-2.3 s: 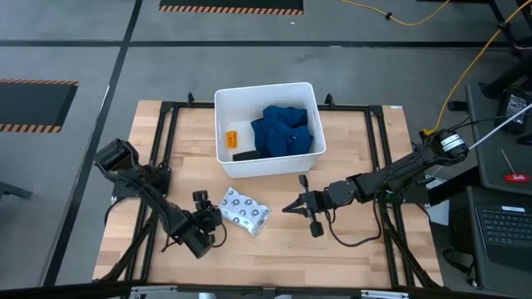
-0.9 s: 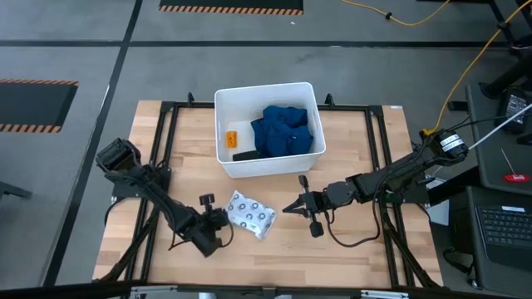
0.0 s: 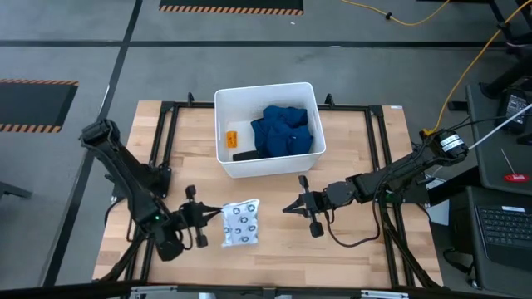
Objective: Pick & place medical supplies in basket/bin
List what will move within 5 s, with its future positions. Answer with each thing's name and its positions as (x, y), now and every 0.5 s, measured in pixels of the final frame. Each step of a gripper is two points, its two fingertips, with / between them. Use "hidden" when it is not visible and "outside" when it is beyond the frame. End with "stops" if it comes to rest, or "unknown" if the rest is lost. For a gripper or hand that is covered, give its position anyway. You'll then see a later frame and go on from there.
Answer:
white patterned packet: (240, 223) (236, 213) (240, 162) (249, 133) (258, 132) (261, 138) (262, 144) stops
robot's left gripper: (223, 209)/(223, 209) (220, 194)/(220, 194) (220, 142)/(220, 142) (234, 110)/(235, 110) (253, 102)/(253, 102) (256, 121)/(256, 121) (256, 135)/(256, 135) (252, 133)/(252, 135) (250, 122)/(249, 131) (241, 116)/(241, 123) (218, 131)/(218, 131)

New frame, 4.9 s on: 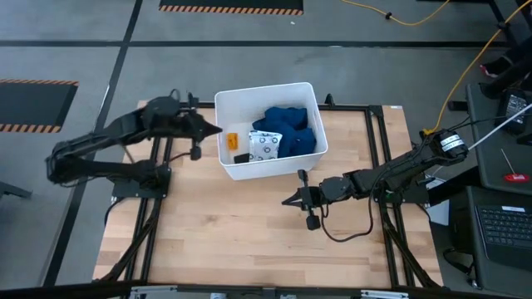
robot's left gripper: (223, 130)/(223, 130) (208, 142)/(208, 142) (201, 149)/(201, 149) (207, 157)/(207, 157) stops
robot's right gripper: (282, 204)/(282, 203) (282, 204)/(282, 203) (282, 204)/(282, 203) (281, 201)/(281, 200) (281, 199)/(281, 198) (305, 188)/(305, 188) (332, 180)/(332, 180) (332, 183)/(332, 183) (334, 175)/(334, 175) stops

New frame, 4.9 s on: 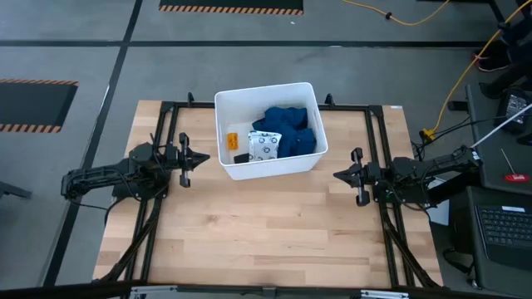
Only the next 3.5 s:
robot's right gripper: (334, 175)/(334, 175) (337, 179)/(337, 179) (337, 186)/(337, 186) stops

